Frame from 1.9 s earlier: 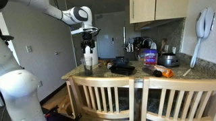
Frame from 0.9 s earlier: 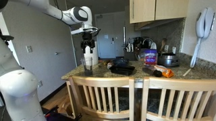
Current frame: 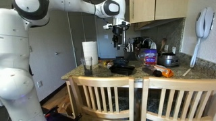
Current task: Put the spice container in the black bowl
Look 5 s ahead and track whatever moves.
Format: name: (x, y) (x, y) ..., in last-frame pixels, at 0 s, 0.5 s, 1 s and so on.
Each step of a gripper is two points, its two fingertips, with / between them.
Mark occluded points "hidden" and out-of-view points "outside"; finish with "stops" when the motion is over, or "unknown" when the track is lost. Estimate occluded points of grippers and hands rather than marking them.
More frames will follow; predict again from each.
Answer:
gripper: (119, 49)/(115, 47) (120, 49)/(119, 46) (140, 59)/(141, 54) (146, 59)/(148, 54) (150, 59)/(154, 53) (154, 59)/(160, 53) (152, 65)/(159, 59) (148, 66)/(153, 62) (146, 70)/(151, 66) (146, 71)/(151, 66) (147, 69)/(152, 65)

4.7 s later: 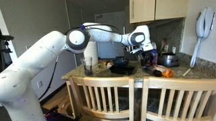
dark spice bottle with black cap: (152, 71) (152, 71) (152, 71) (153, 71) (155, 61) (154, 35) (140, 33) (133, 40) (129, 46) (126, 50) (127, 50)
gripper: (146, 70)/(151, 66) (147, 70)/(152, 65) (145, 73)/(150, 69) (146, 73)/(149, 70) (150, 64)/(153, 61) (151, 38)/(152, 34) (137, 35)/(137, 31) (132, 43)/(131, 40) (128, 48)/(126, 45) (125, 54)/(124, 51) (127, 51)/(126, 48)

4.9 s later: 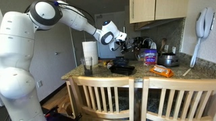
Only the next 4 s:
dark spice bottle with black cap: (128, 49) (123, 53) (119, 58) (120, 63) (121, 68) stops
gripper: (128, 51)/(126, 48) (119, 53)/(118, 50) (116, 61)/(115, 58) (118, 57)/(118, 54) (119, 57)/(119, 52) (122, 54)/(123, 49) (128, 44)/(129, 38) (126, 45)/(127, 41) (122, 43)/(122, 40)

